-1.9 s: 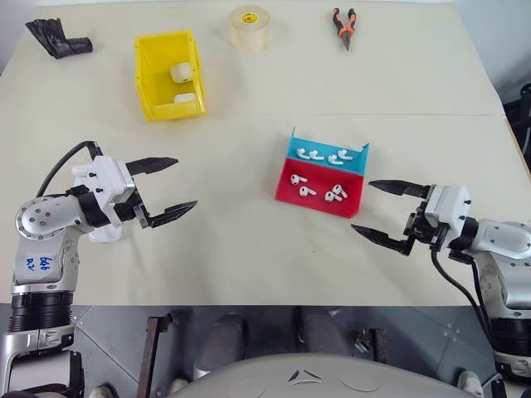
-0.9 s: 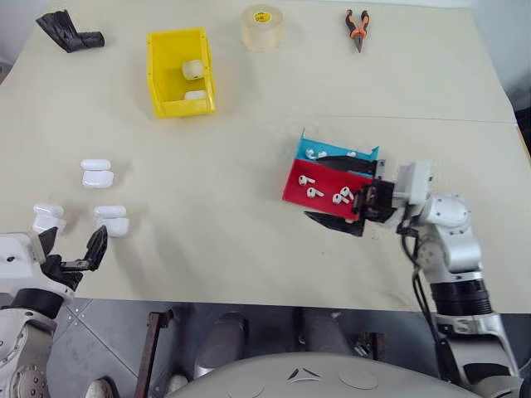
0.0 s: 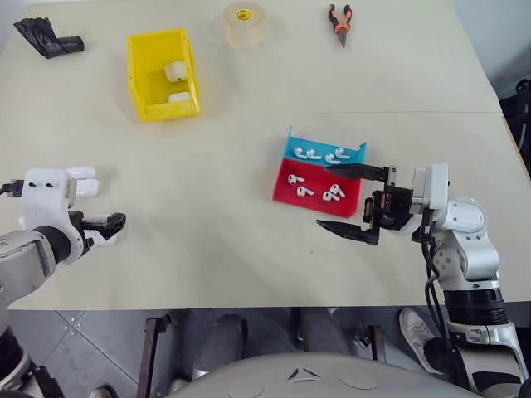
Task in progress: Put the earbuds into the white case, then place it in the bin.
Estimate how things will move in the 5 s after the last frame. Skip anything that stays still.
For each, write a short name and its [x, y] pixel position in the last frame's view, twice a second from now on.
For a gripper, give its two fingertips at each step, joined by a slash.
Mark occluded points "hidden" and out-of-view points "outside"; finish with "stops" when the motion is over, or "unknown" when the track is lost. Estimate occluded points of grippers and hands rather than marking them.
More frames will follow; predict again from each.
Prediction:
white earbud case: [100, 230] [100, 228] [101, 227] [103, 212] [193, 185] [273, 184] [296, 203] [285, 212] [279, 214] [279, 217] [279, 219]
left gripper: [73, 216]/[125, 216] [77, 220]/[124, 221] [81, 224]/[124, 226] [85, 216]/[127, 216] [185, 177]/[210, 205] [270, 172]/[283, 210] [292, 189]/[306, 230] [282, 196]/[296, 238] [276, 198]/[290, 239] [276, 201]/[290, 242] [277, 204]/[291, 244]
right gripper: [325, 167]/[316, 221] [325, 165]/[314, 218] [324, 163]/[311, 215] [323, 159]/[309, 211] [343, 155]/[325, 207] [401, 185]/[371, 229] [415, 193]/[380, 229] [371, 174]/[341, 207] [344, 180]/[321, 217] [338, 184]/[318, 221] [336, 187]/[319, 221]

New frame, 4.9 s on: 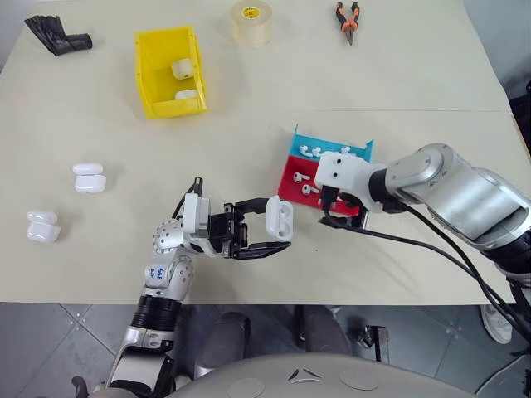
white earbud case: [280, 219] [279, 220] [278, 219] [278, 221] [278, 223] [277, 211] [281, 201] [283, 198] [279, 194] stops
white earbud: [334, 197] hidden hidden hidden [331, 183] [322, 163] [304, 171] [295, 175] [303, 173] [306, 159] [296, 167]
left gripper: [277, 204]/[291, 244] [276, 204]/[291, 245] [276, 204]/[291, 244] [276, 206]/[290, 246] [276, 209]/[288, 249] [274, 200]/[287, 238] [278, 193]/[290, 229] [281, 191]/[294, 227] [276, 187]/[290, 223] stops
right gripper: [337, 186]/[318, 221] [334, 191]/[323, 217] [334, 193]/[327, 209] [333, 193]/[330, 203] [329, 176]/[323, 188] [321, 154]/[311, 169] [302, 160]/[290, 176] [294, 165]/[283, 180] [303, 163]/[291, 176] [305, 150]/[294, 165] [294, 157]/[284, 172]

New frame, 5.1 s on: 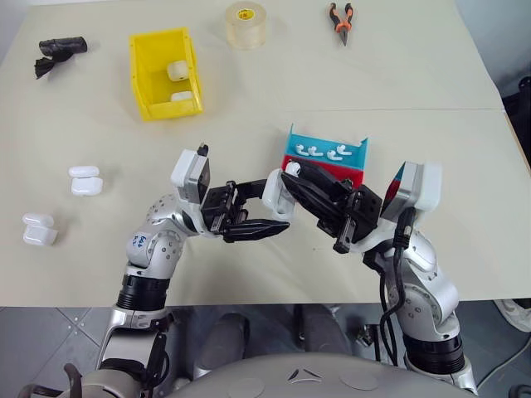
white earbud case: [279, 195] [279, 197] [275, 199] [276, 203] [278, 197] [285, 201] [292, 205] stops
white earbud: [293, 169] [295, 177] [289, 182] [287, 194] [285, 190] [291, 194] [298, 196] stops
white earbud: [334, 156] [334, 156] [334, 156] [334, 156] [338, 157] [337, 156] [340, 156] [338, 155] [335, 154] [335, 155] [313, 152]
left gripper: [276, 187]/[290, 224] [277, 188]/[290, 225] [274, 190]/[285, 226] [274, 193]/[285, 232] [275, 186]/[287, 224] [283, 190]/[294, 227] [290, 192]/[301, 229] [293, 192]/[305, 228] stops
right gripper: [291, 159]/[281, 174] [293, 168]/[283, 183] [287, 172]/[279, 187] [296, 155]/[277, 199] [345, 173]/[324, 220] [391, 157]/[369, 200] [381, 128]/[364, 170] [353, 124]/[346, 161] [345, 134]/[339, 160] [345, 142]/[340, 155] [346, 144]/[343, 153]

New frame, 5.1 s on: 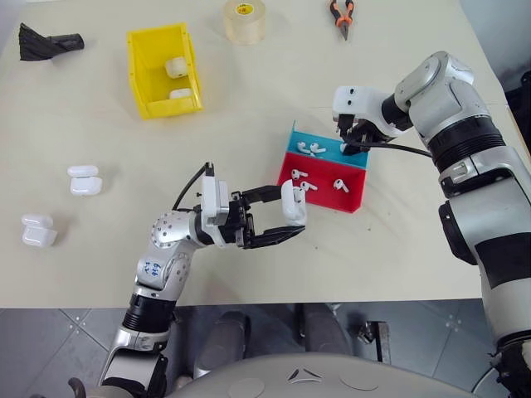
white earbud case: [294, 203] [294, 204] [294, 204] [290, 174] [298, 172] [305, 160] [305, 164] [302, 163] [300, 169] [300, 181] [300, 192]
white earbud: [300, 194] [300, 195] [300, 195] [295, 166] [304, 164] [311, 152] [311, 155] [308, 155] hidden hidden hidden
white earbud: [346, 148] [344, 148] [344, 149] [363, 117] [350, 121] [336, 133] [316, 157] [311, 168] hidden hidden hidden
left gripper: [291, 192]/[305, 227] [291, 192]/[305, 228] [292, 192]/[305, 229] [285, 163]/[302, 200] [295, 163]/[309, 198] [301, 152]/[317, 187] [300, 156]/[316, 192] [298, 156]/[313, 192] [297, 159]/[309, 196] [300, 167]/[307, 204] [303, 174]/[304, 212]
right gripper: [347, 144]/[344, 153] [344, 144]/[339, 154] [343, 144]/[339, 154] [361, 112]/[355, 123] [351, 114]/[340, 126] [337, 125]/[327, 137] [318, 149]/[308, 162] [316, 161]/[307, 176] [316, 170]/[304, 189] [322, 179]/[314, 191] [328, 188]/[323, 194]

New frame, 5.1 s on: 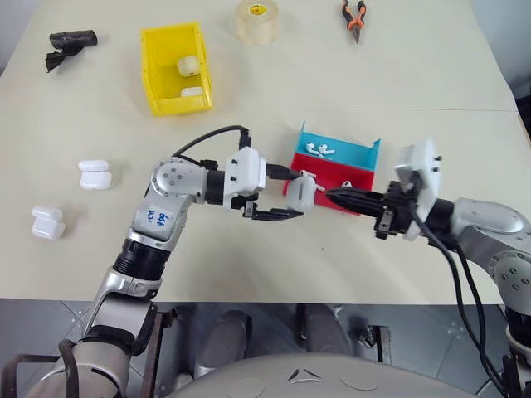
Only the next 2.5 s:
white earbud case: [300, 194] [247, 124] [191, 56] [173, 73] hidden [169, 84]
left gripper: [304, 176]/[304, 213] [236, 116]/[260, 137] [174, 59]/[207, 61] [159, 76]/[193, 76] [179, 111]/[216, 129] [210, 159]/[224, 201]
right gripper: [329, 190]/[325, 194] [363, 147]/[346, 170] [371, 116]/[334, 164] [366, 118]/[329, 165] [364, 143]/[335, 190] [365, 167]/[344, 215]

